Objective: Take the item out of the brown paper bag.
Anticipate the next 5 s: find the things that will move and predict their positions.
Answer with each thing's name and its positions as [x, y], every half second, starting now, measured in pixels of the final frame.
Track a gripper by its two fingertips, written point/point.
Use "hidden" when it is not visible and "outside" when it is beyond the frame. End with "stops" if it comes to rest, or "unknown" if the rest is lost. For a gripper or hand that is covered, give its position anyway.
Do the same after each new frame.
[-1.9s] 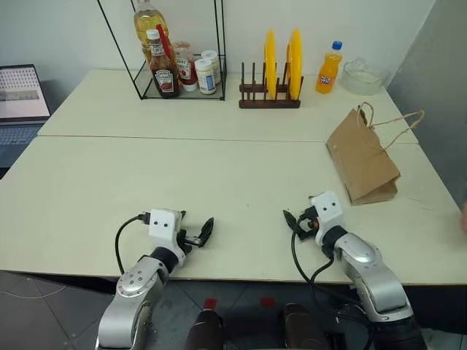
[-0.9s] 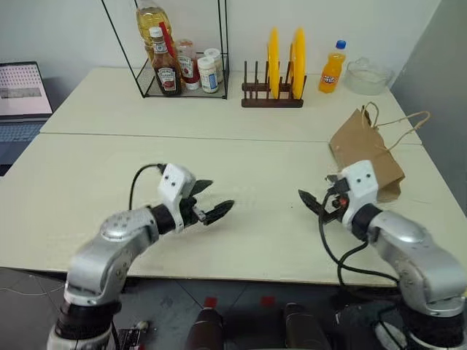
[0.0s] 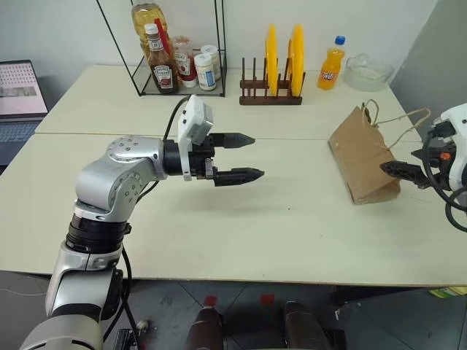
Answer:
brown paper bag: [364, 157] [364, 157] [366, 156] [350, 150] [294, 147] [228, 149] [223, 157] [225, 155] [229, 156] [222, 162] [217, 176]
left gripper: [255, 140]/[265, 173] [264, 143]/[272, 177] [261, 144]/[271, 177] [252, 145]/[263, 178] [229, 141]/[249, 170] [187, 152]/[219, 169] [165, 161]/[202, 176] [161, 151]/[196, 168] [150, 100]/[180, 118] [184, 124]/[201, 139] [195, 152]/[193, 183]
right gripper: [379, 166]/[411, 153] [369, 156]/[396, 148] [377, 154]/[382, 151] [361, 146]/[365, 144] [308, 142]/[310, 140] [244, 141]/[247, 137] [236, 149]/[238, 144] [256, 147]/[260, 116] [261, 172]/[282, 148] [272, 177]/[301, 158] [309, 159]/[340, 149]

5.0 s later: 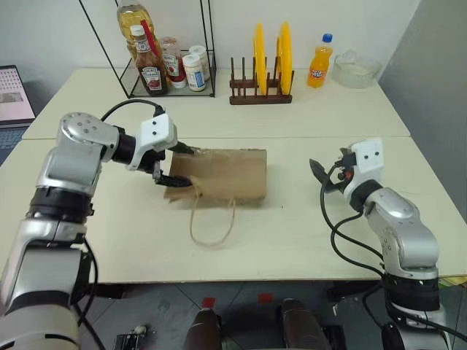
brown paper bag: [217, 176] [217, 198] [217, 198] [217, 197] [216, 196] [215, 193] [214, 193] [214, 193] [214, 191] [223, 183] [222, 178]
left gripper: [195, 152]/[193, 183] [187, 183]/[177, 221] [209, 214]/[201, 251] [218, 196]/[216, 209] [219, 186]/[219, 189] [218, 182]/[218, 185] [218, 181]/[218, 184] [217, 181]/[217, 184] [216, 181]/[216, 184] [215, 144]/[215, 147] [221, 106]/[221, 110]
right gripper: [309, 159]/[340, 149] [299, 157]/[327, 142] [293, 182]/[314, 162] [276, 204]/[287, 222] [254, 217]/[261, 243] [225, 220]/[236, 236] [218, 222]/[227, 234] [216, 224]/[223, 233] [216, 225]/[217, 229] [225, 234]/[227, 237] [227, 237]/[229, 239]

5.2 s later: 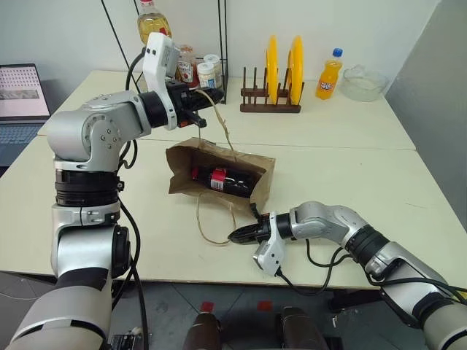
cola bottle with red cap: [227, 181] [226, 181] [224, 181] [222, 181] [220, 181] [221, 180] [221, 179] [221, 181] [225, 182] [232, 182] [247, 174]
left gripper: [223, 91]/[223, 95] [225, 93]/[225, 97] [227, 99]/[227, 102] [227, 104]/[227, 107] [225, 104]/[225, 107] [227, 106]/[227, 109] [227, 105]/[227, 108] [228, 105]/[228, 107] [226, 104]/[226, 107] [223, 104]/[223, 107] [221, 106]/[221, 109]
right gripper: [228, 237]/[229, 239] [219, 224]/[221, 225] [209, 208]/[210, 206] [198, 196]/[198, 192] [182, 197]/[183, 194] [209, 195]/[215, 180] [226, 194]/[233, 170] [229, 195]/[235, 170] [234, 196]/[239, 171] [243, 197]/[246, 171] [261, 198]/[268, 160]

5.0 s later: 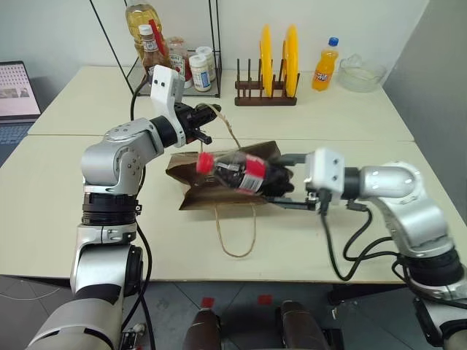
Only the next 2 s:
brown paper bag: [223, 176] [223, 176] [223, 176] [222, 167] [219, 157]
cola bottle with red cap: [247, 174] [287, 159] [323, 168] [331, 167] [330, 165]
left gripper: [221, 106]/[221, 109] [220, 108]/[220, 111] [218, 110]/[218, 113] [203, 106]/[215, 112] [161, 112]/[189, 121]
right gripper: [261, 198]/[268, 160] [300, 185]/[308, 150] [332, 186]/[341, 159] [324, 171]/[334, 143] [295, 183]/[320, 168]

